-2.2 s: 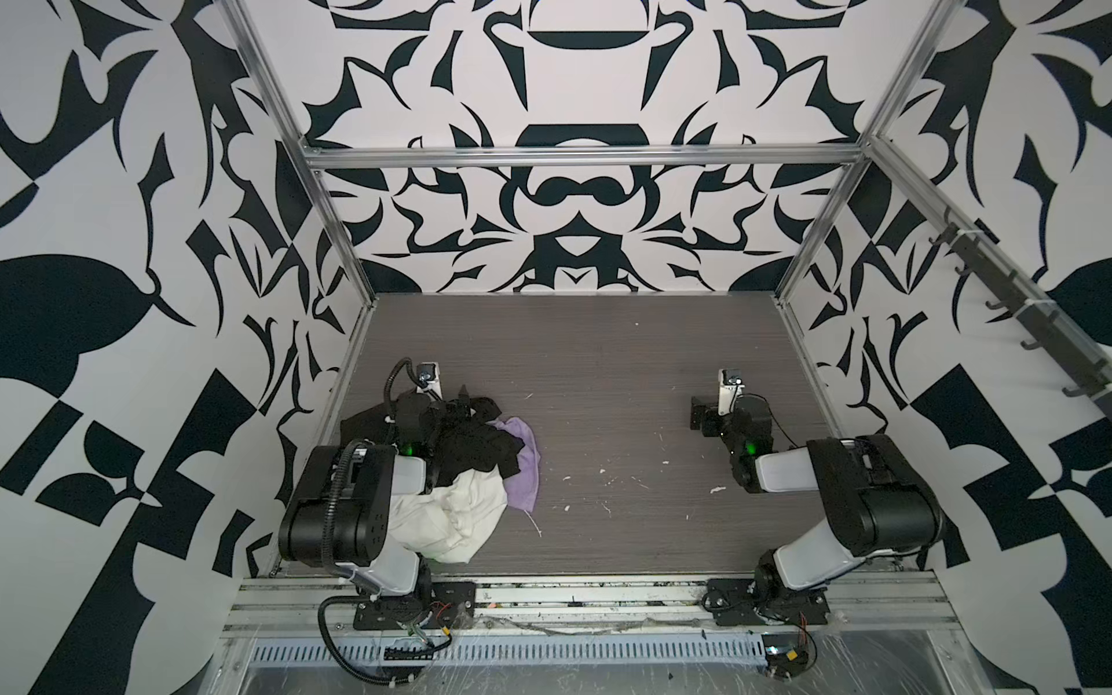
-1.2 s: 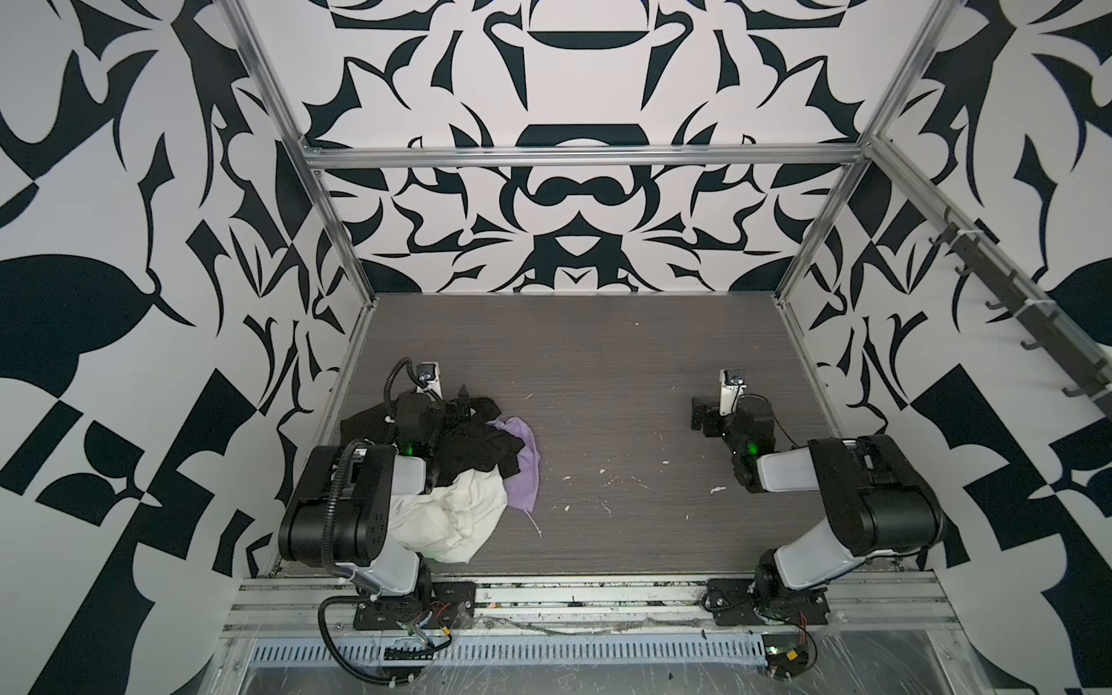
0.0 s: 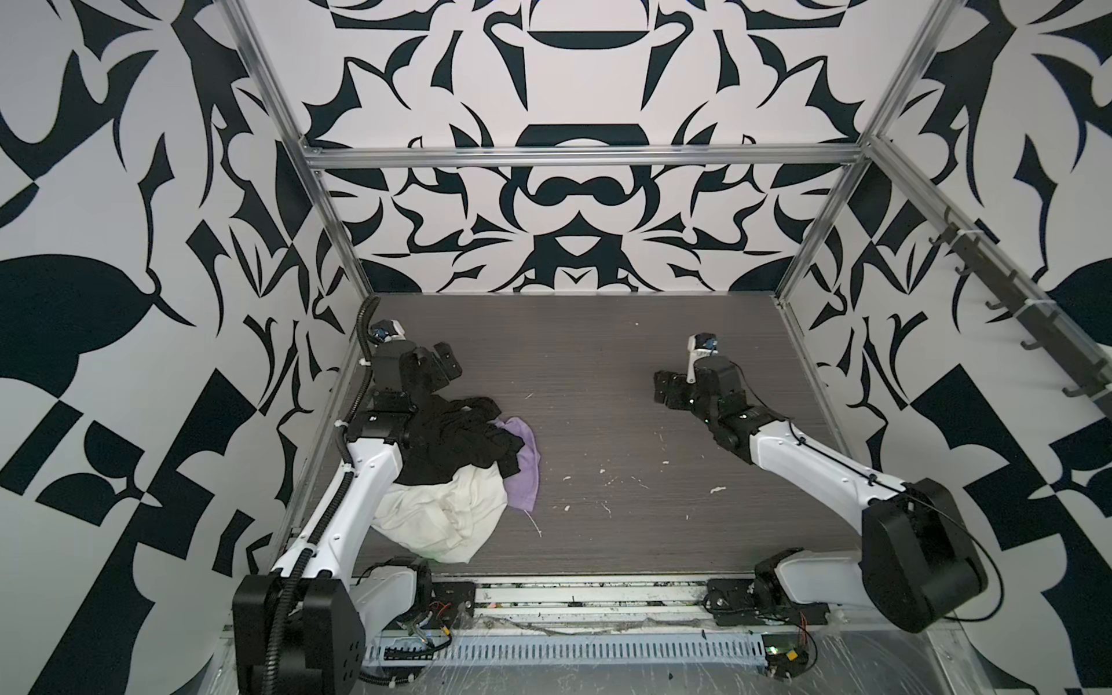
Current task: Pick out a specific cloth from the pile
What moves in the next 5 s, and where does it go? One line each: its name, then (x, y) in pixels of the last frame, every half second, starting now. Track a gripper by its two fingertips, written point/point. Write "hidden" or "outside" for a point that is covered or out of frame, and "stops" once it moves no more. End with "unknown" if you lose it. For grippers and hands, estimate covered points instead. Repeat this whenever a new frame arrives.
purple cloth: (506, 462) (506, 462) (506, 462) (506, 462) (506, 462) (508, 460) (511, 457) (514, 453) (520, 441) (524, 425) (528, 410)
white cloth: (441, 513) (441, 513) (441, 513) (441, 513) (441, 513) (442, 512) (442, 511) (443, 511) (447, 504) (459, 495) (477, 485)
left gripper: (443, 344)/(459, 370) (460, 363)/(478, 381) (466, 379)/(487, 405) (466, 380)/(487, 405) (467, 385)/(487, 408) (470, 391)/(486, 410) (473, 397)/(485, 412) (476, 403)/(485, 413) (474, 379)/(483, 389) (476, 367)/(484, 377) (479, 363)/(488, 374)
right gripper: (657, 374)/(660, 393) (587, 427)/(601, 443) (566, 450)/(580, 462) (543, 455)/(556, 465) (531, 455)/(542, 463) (528, 447)/(537, 453) (528, 436)/(534, 442) (528, 426)/(532, 431) (527, 408)/(530, 413) (525, 390)/(529, 395) (522, 363)/(525, 369)

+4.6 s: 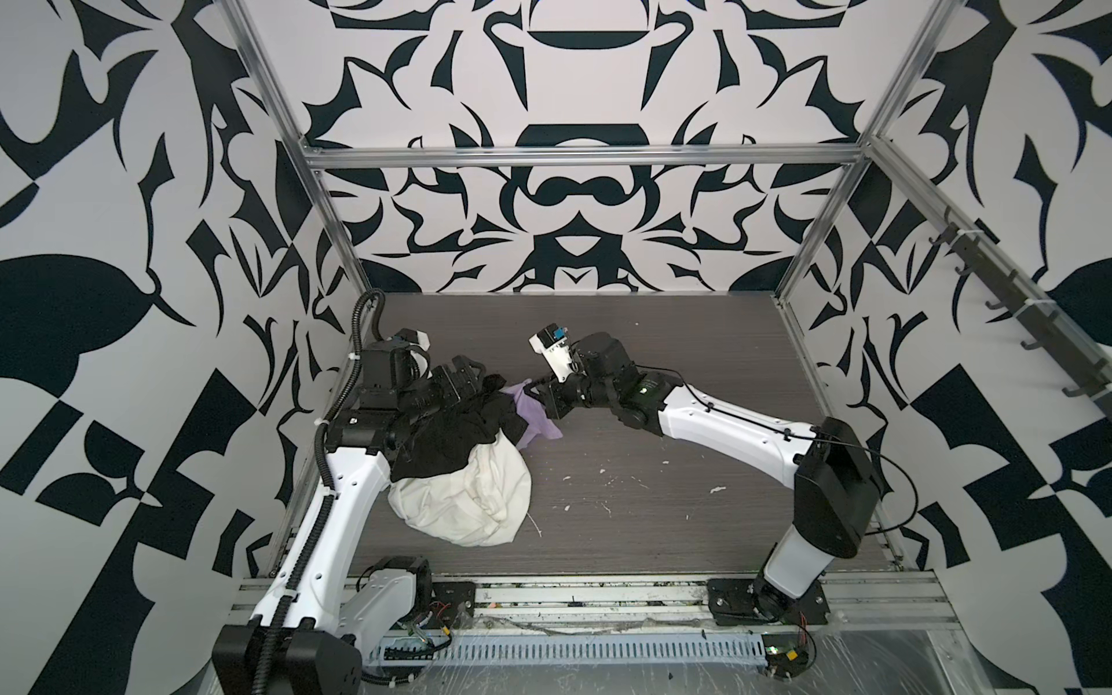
purple cloth: (525, 422) (528, 407) (532, 400) (549, 393) (553, 391) (556, 390) (558, 389) stops
black cloth: (448, 427) (455, 426) (457, 424) (474, 431) (479, 430) (484, 429) stops
white cloth: (462, 493) (481, 483) (483, 483) (492, 488) stops
left gripper: (476, 365)/(485, 375) (480, 363)/(488, 374) (488, 354)/(495, 368) (511, 368)/(514, 387) (521, 368)/(520, 385) (531, 367)/(526, 383) (535, 364)/(529, 378) (535, 360)/(531, 371) (532, 355)/(530, 363) (530, 349)/(528, 355) (531, 344)/(530, 350)
right gripper: (525, 386)/(528, 391) (521, 358)/(525, 363) (521, 341)/(525, 346) (532, 325)/(535, 330) (537, 325)/(540, 330) (542, 325)/(545, 330) (546, 325)/(550, 331) (551, 326)/(554, 332) stops

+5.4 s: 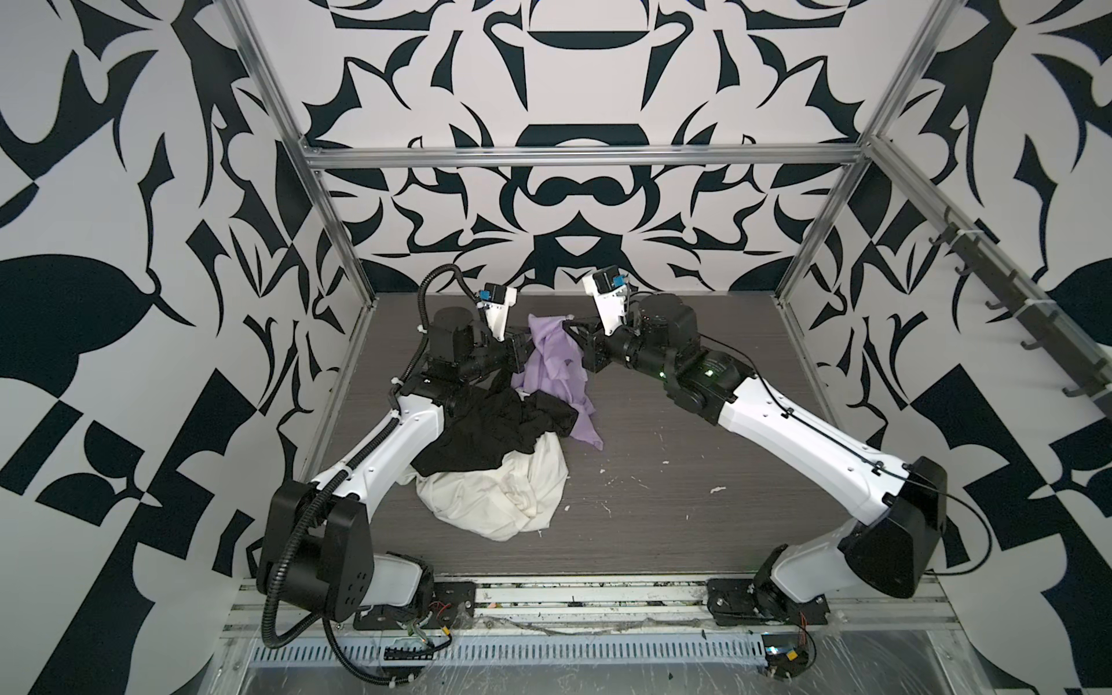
purple cloth: (558, 377) (563, 370) (568, 361) (578, 360) (588, 359) (594, 359) (598, 360) (599, 363) (601, 367) stops
left gripper: (533, 341)/(532, 348) (544, 328)/(542, 335) (559, 316)/(558, 323) (577, 309)/(575, 315) (594, 302)/(593, 307) (606, 299)/(604, 304) (613, 299)/(612, 304) (622, 301)/(620, 306) (626, 302)/(624, 308) (629, 302)/(628, 309) (631, 298)/(634, 310)
right gripper: (563, 323)/(566, 328) (573, 320)/(577, 325) (591, 311)/(594, 320) (607, 323)/(613, 333) (623, 334)/(632, 347) (630, 331)/(640, 347) (631, 318)/(641, 339) (612, 323)/(622, 339) (613, 327)/(622, 337) (621, 323)/(627, 331) (630, 319)/(633, 326)

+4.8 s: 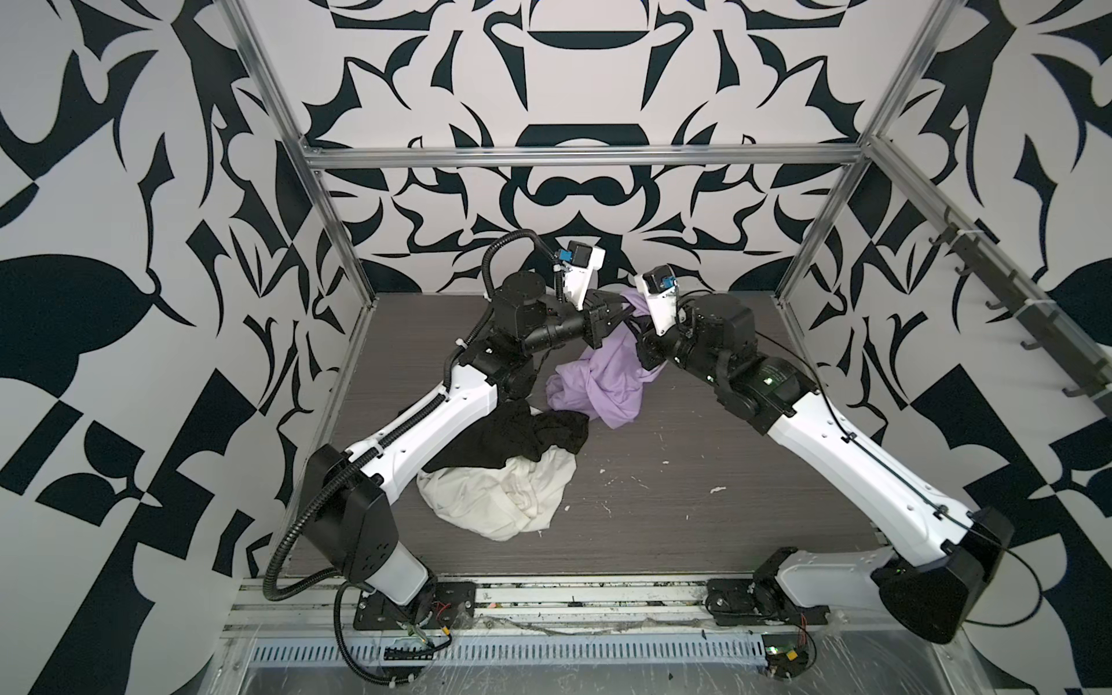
purple cloth: (606, 368) (610, 368) (646, 361) (657, 372) (661, 388) (665, 403) (663, 420) (660, 436) (659, 446) (659, 451) (659, 455)
left gripper: (631, 301)/(631, 311) (632, 294)/(639, 308) (627, 286)/(644, 310) (623, 290)/(644, 315) (619, 295)/(643, 319) (616, 301)/(641, 324) (614, 304)/(641, 327) (612, 305)/(640, 329) (610, 308)/(638, 332) stops
right gripper: (627, 320)/(631, 327) (634, 318)/(638, 325) (663, 303)/(667, 310) (672, 311)/(675, 318) (675, 324)/(679, 330) (679, 336)/(682, 343) (672, 358)/(676, 365) (664, 383)/(667, 390) (653, 407)/(658, 414) (642, 431)/(648, 439) (634, 444)/(645, 456)

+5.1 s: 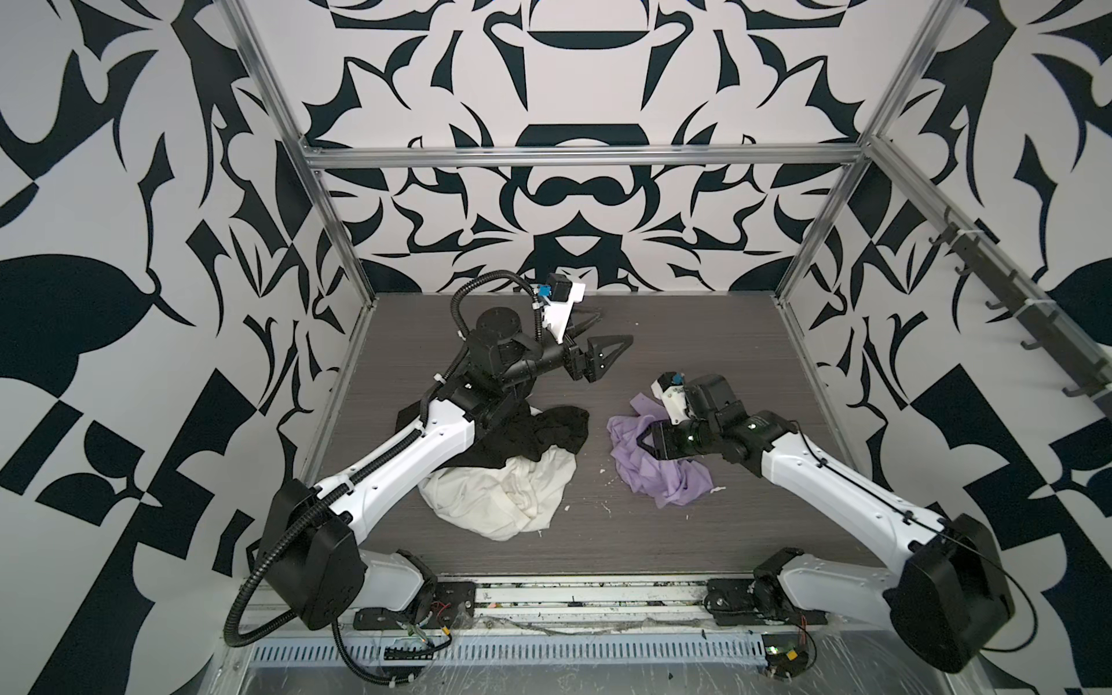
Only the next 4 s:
left gripper: (605, 314)/(632, 339) (605, 314)/(632, 339) (596, 318)/(625, 340) (540, 336)/(570, 349) (443, 365)/(458, 371) (439, 376)/(454, 382) (458, 394)/(466, 405) stops
right gripper: (636, 438)/(650, 453) (653, 426)/(666, 447) (677, 414)/(684, 437) (689, 401)/(697, 421) (698, 407)/(709, 421) (701, 397)/(711, 411) (702, 407)/(712, 420) (700, 403)/(711, 416) (702, 398)/(712, 410)

